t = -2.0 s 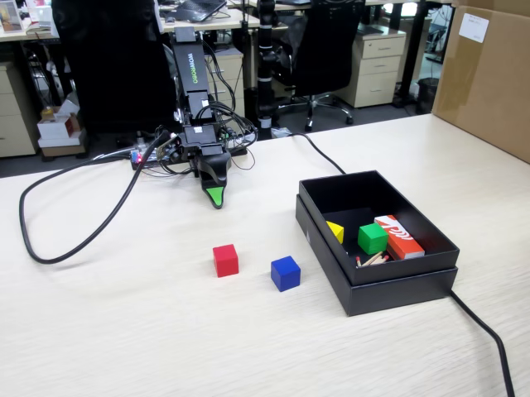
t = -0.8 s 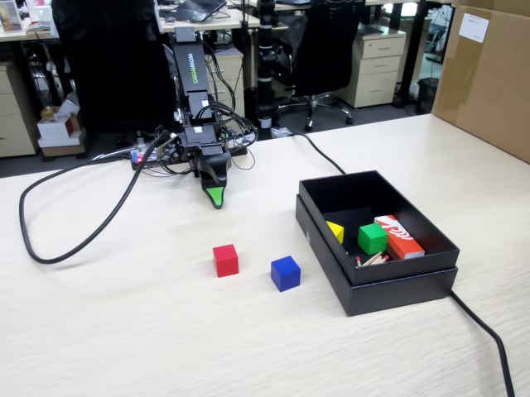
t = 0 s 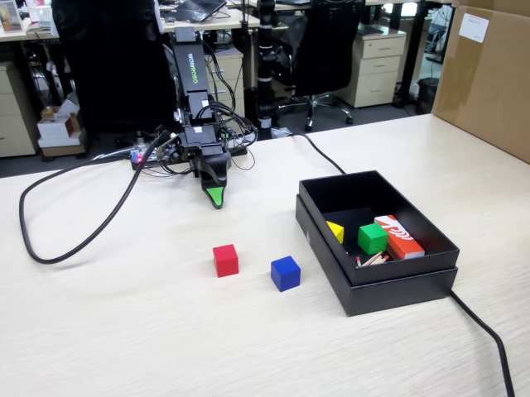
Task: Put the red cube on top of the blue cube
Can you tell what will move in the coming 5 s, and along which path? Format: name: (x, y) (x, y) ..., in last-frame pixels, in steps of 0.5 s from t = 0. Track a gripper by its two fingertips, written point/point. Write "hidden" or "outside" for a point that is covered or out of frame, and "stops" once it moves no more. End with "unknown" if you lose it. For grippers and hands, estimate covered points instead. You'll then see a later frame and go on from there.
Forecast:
red cube: (225, 261) (225, 261) (225, 261) (225, 261) (225, 261) (225, 261) (225, 261) (225, 261) (224, 255) (233, 241) (277, 222)
black robot gripper: (218, 207)/(222, 185) (218, 207)/(222, 185) (215, 197)/(218, 183) (215, 199)/(219, 193) (221, 225)/(226, 228) (225, 248)/(231, 260) (224, 254)/(229, 267) (223, 258)/(227, 272) (222, 257)/(225, 267) (231, 246)/(234, 255) (275, 227)/(282, 236)

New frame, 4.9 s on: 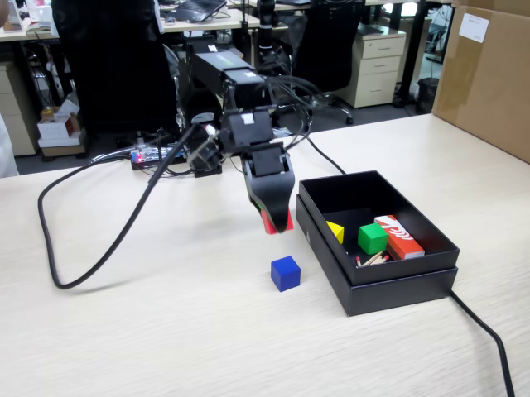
red cube: (276, 218) (284, 239) (282, 248) (282, 249) (284, 250) (285, 251) (288, 256) stops
black robot gripper: (273, 223)/(281, 232) (282, 244)/(289, 255) (279, 252)/(287, 263) (279, 253)/(287, 264) (281, 254)/(288, 265) (282, 254)/(290, 264) (282, 254)/(296, 263) (271, 218)/(284, 214) (233, 188)/(248, 183) (228, 194)/(240, 186) (224, 200)/(233, 189)

